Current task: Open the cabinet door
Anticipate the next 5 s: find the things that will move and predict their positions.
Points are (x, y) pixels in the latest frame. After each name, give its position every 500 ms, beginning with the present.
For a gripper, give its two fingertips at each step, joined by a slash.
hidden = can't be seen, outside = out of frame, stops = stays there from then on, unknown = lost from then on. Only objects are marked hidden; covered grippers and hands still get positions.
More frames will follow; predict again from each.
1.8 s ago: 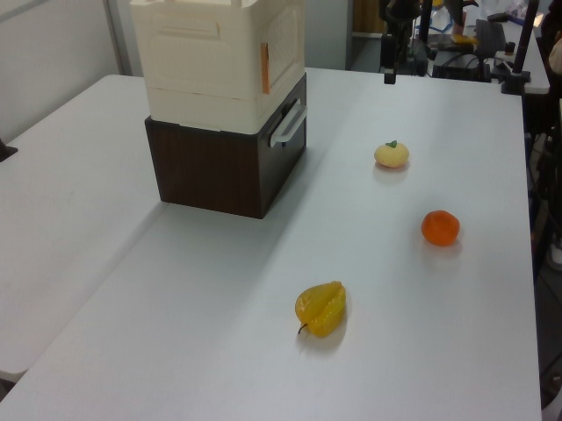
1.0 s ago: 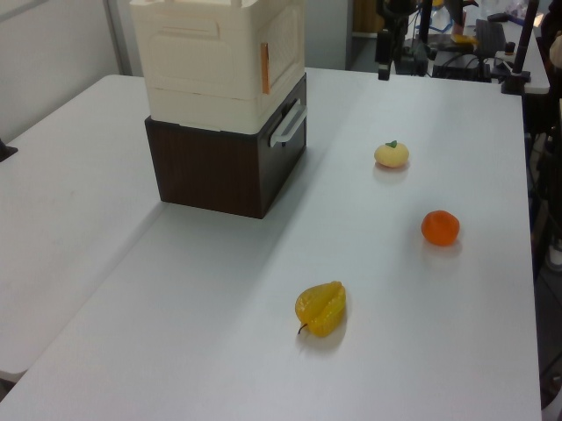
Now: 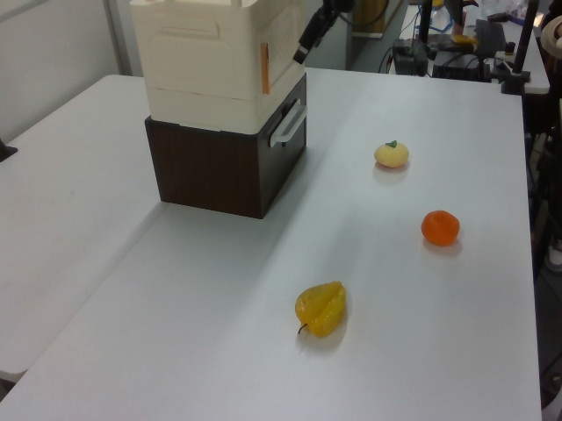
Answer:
cream cabinet door with copper handle: (281, 49) (281, 49) (281, 49) (281, 49) (281, 49) (281, 49) (283, 50) (287, 50) (292, 51) (295, 51) (297, 51)
gripper: (311, 45)/(296, 61) (284, 57)/(269, 72) (276, 59)/(265, 71) (272, 63)/(266, 71) (270, 66)/(267, 69) (269, 67)/(267, 69) (274, 67)/(272, 70) (283, 67)/(281, 70) (316, 66)/(306, 81) (325, 29)/(312, 46) outside/(282, 13)

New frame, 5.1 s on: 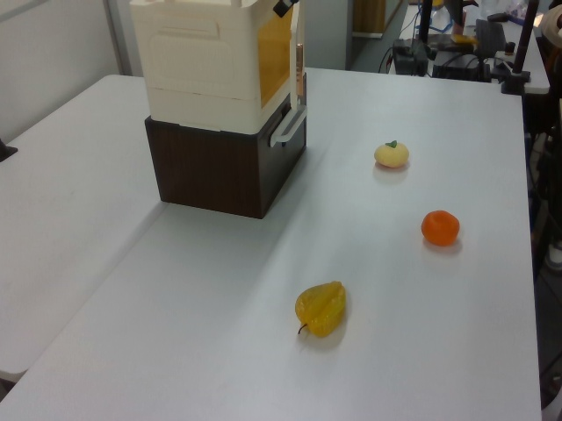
cream cabinet door with copper handle: (298, 51) (299, 51) (322, 49) (340, 46) (346, 44) stops
gripper: outside/(276, 14) (286, 22)/(272, 37) (320, 20)/(308, 37) (369, 17)/(362, 36) (375, 17)/(369, 35) (374, 11)/(367, 26) (371, 16)/(365, 31) (378, 11)/(370, 25) (377, 12)/(369, 26) (374, 16)/(363, 30) (365, 17)/(354, 31)

